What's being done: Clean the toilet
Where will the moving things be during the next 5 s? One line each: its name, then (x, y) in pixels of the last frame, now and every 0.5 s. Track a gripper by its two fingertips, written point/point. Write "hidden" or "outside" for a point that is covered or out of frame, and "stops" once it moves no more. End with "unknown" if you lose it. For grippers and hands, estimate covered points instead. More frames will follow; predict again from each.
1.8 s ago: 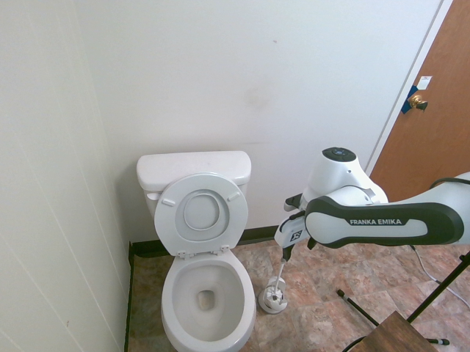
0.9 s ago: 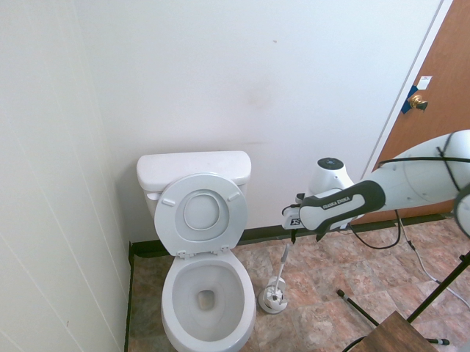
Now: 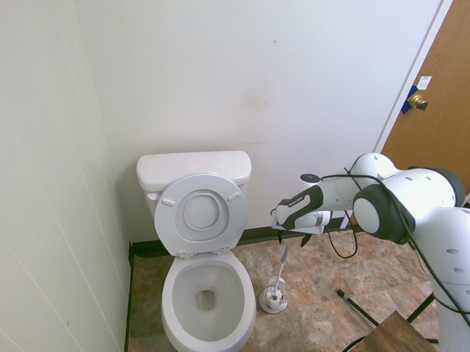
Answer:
white toilet brush: (278, 280) (278, 280) (278, 280) (278, 280) (279, 280) (279, 280) (282, 282) (288, 275) (292, 259) (282, 249) (255, 255)
robot gripper: (280, 245)/(301, 247) (277, 253)/(297, 255) (275, 256)/(295, 258) (275, 257)/(291, 259) (279, 257)/(288, 258) (282, 258)/(287, 258) (286, 266)/(291, 266) (294, 259)/(298, 259) (297, 243)/(303, 243) (288, 232)/(294, 233) (259, 237)/(266, 238)

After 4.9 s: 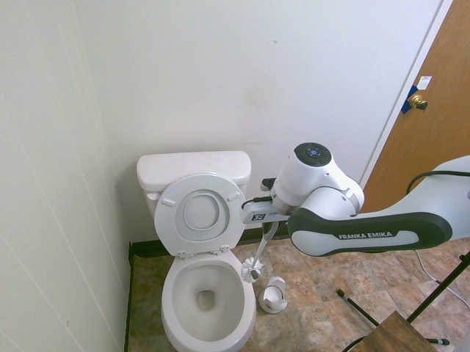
white toilet brush: (259, 254) (242, 258) (225, 262) (222, 271) (202, 282) (194, 284) (193, 296) (203, 302) (211, 303) (211, 288) (204, 286)
robot gripper: (264, 235)/(271, 237) (246, 241)/(252, 242) (227, 246)/(234, 248) (222, 255)/(228, 256) (200, 267)/(206, 268) (189, 270)/(195, 270) (185, 287)/(191, 288) (201, 299)/(207, 300) (214, 302)/(220, 303) (210, 283)/(217, 284) (202, 278)/(209, 279)

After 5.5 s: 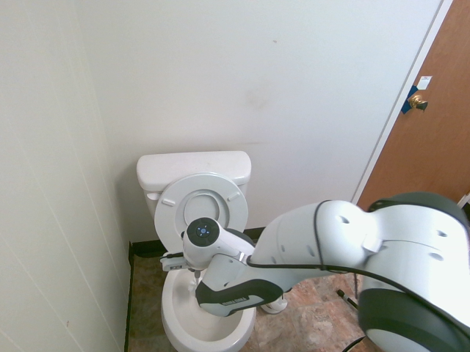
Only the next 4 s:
white toilet brush: (196, 285) (222, 264) (247, 242) (270, 234) (284, 254) (289, 267) (288, 273) (284, 277) (281, 281)
robot gripper: (194, 274)/(201, 274) (221, 248)/(228, 249) (249, 223)/(256, 224) (274, 213)/(280, 214) (289, 233)/(295, 234) (295, 247)/(300, 248) (293, 254)/(298, 255) (288, 258)/(293, 259) (283, 262)/(289, 263)

